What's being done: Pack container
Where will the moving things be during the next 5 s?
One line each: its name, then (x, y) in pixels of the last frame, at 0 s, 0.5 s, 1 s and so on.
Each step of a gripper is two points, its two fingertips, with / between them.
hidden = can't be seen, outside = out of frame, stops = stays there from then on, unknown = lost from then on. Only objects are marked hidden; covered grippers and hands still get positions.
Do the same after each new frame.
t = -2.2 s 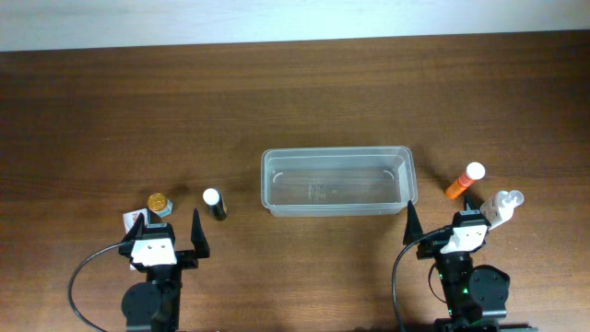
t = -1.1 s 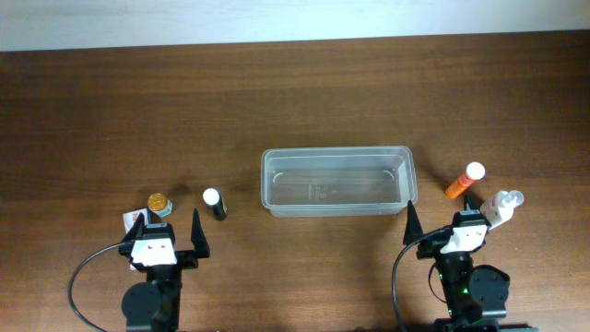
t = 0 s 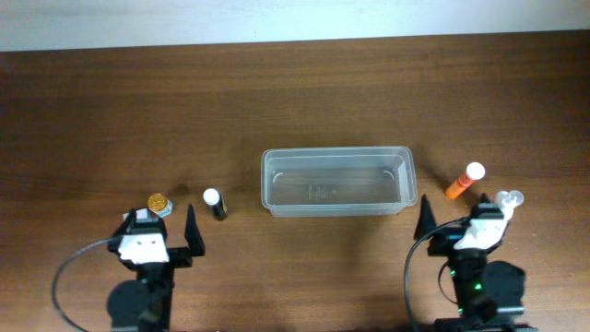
orange tube with white cap: (465, 181) (465, 181) (465, 181) (465, 181) (466, 179) (456, 172) (423, 166) (397, 171) stops
robot's left gripper: (136, 212)/(188, 207) (126, 186)/(181, 181) (130, 184)/(180, 177) stops
robot's right gripper: (423, 199)/(472, 198) (460, 137)/(517, 143) (457, 153)/(503, 166) (450, 167)/(478, 176) (460, 168)/(469, 171) (463, 151)/(475, 153) (411, 150)/(423, 149) (389, 160)/(400, 159) (382, 160)/(407, 157) (399, 130)/(447, 130) (502, 162)/(548, 190)

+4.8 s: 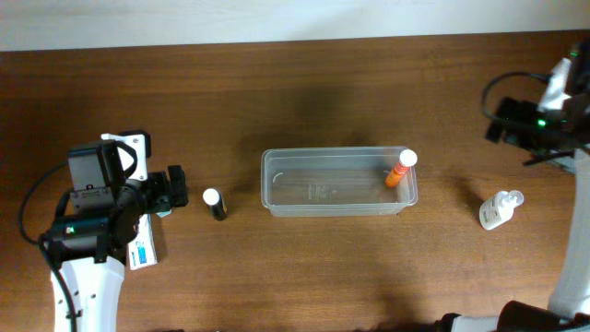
white bottle with clear cap: (500, 209) (500, 209) (500, 209) (496, 211) (493, 212) (473, 184) (442, 172) (409, 184) (396, 188) stops
robot's left gripper: (130, 182)/(180, 175) (130, 182)/(180, 175) (130, 182)/(180, 175) (130, 182)/(180, 175) (130, 182)/(180, 175) (130, 182)/(180, 175) (130, 182)/(180, 175) (130, 182)/(180, 175) (130, 182)/(180, 175) (151, 174)/(195, 170) (185, 197)/(222, 193)
robot's right gripper: (491, 131)/(544, 153) (490, 187)/(528, 215) (498, 191)/(519, 206) (498, 194)/(515, 206) (502, 197)/(506, 201) (487, 174)/(493, 176) (421, 164)/(428, 164) (398, 177)/(403, 177) (388, 182)/(417, 181) (448, 138)/(500, 148) (447, 150)/(492, 164)

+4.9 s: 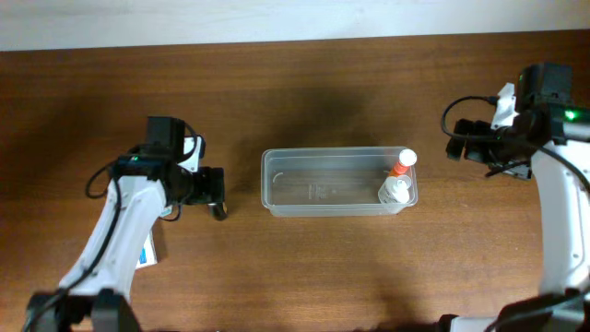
dark bottle with white cap: (215, 204) (213, 205) (230, 172) hidden hidden (360, 181) stops
robot's left gripper: (183, 193)/(222, 190) (200, 199)/(212, 197) (212, 174)/(224, 173) (321, 134)/(333, 139) (346, 157)/(356, 162) (363, 164)/(373, 170) (354, 160)/(383, 179) (228, 107)/(281, 119) (115, 172)/(163, 156) (140, 207)/(181, 192) (156, 206)/(170, 201)

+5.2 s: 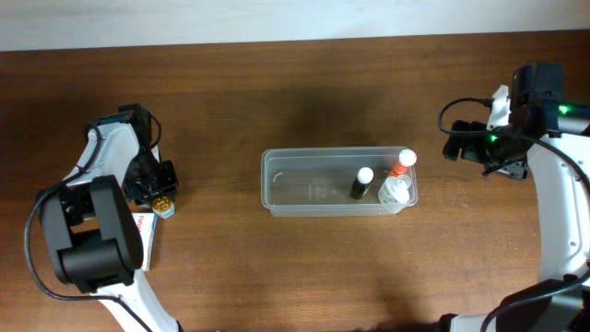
small jar with gold lid: (163, 207) (187, 178) (288, 170) (325, 184) (322, 182) stops
white Panadol box: (138, 242) (138, 242) (138, 242) (138, 242) (138, 242) (138, 242) (139, 242) (142, 242) (145, 242) (203, 207) (281, 161)
robot's left gripper: (156, 206)/(171, 201) (175, 163)/(192, 160) (299, 155)/(316, 161) (326, 174)/(341, 180) (306, 151)/(335, 161) (116, 155)/(172, 144) (111, 228)/(158, 208) (125, 251)/(166, 229) (142, 249)/(159, 240) (147, 185)/(163, 180) (279, 133)/(292, 143)

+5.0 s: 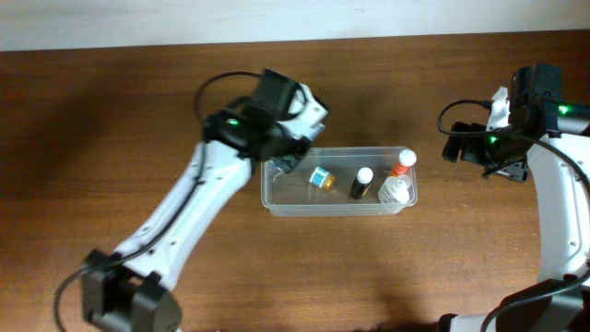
white Panadol box: (286, 158) (310, 177) (307, 186) stops
robot's left gripper: (286, 135)/(298, 145) (299, 151)/(317, 172) (167, 99)/(219, 107) (123, 127)/(180, 128) (113, 225)/(176, 225) (126, 263)/(185, 263) (126, 263)/(185, 263) (126, 263)/(185, 263) (126, 263)/(185, 263) (126, 262)/(185, 261) (150, 205)/(202, 207)
robot's right gripper: (445, 153)/(490, 167) (445, 153)/(490, 167) (421, 113)/(468, 115) (429, 127)/(480, 127) (442, 227)/(497, 226) (439, 250)/(494, 250) (432, 218)/(486, 213) (409, 206)/(458, 196) stops

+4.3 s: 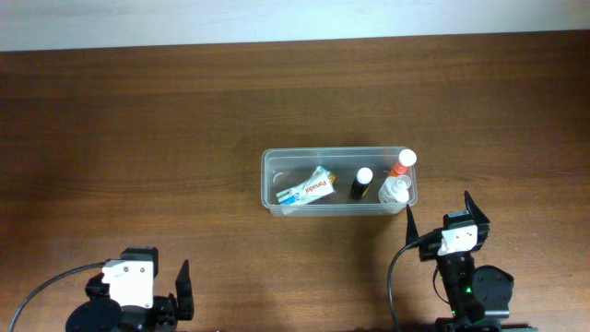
robot's left gripper: (126, 263)/(185, 263) (140, 215)/(194, 216) (153, 207)/(204, 209) (156, 211)/(206, 213) stops

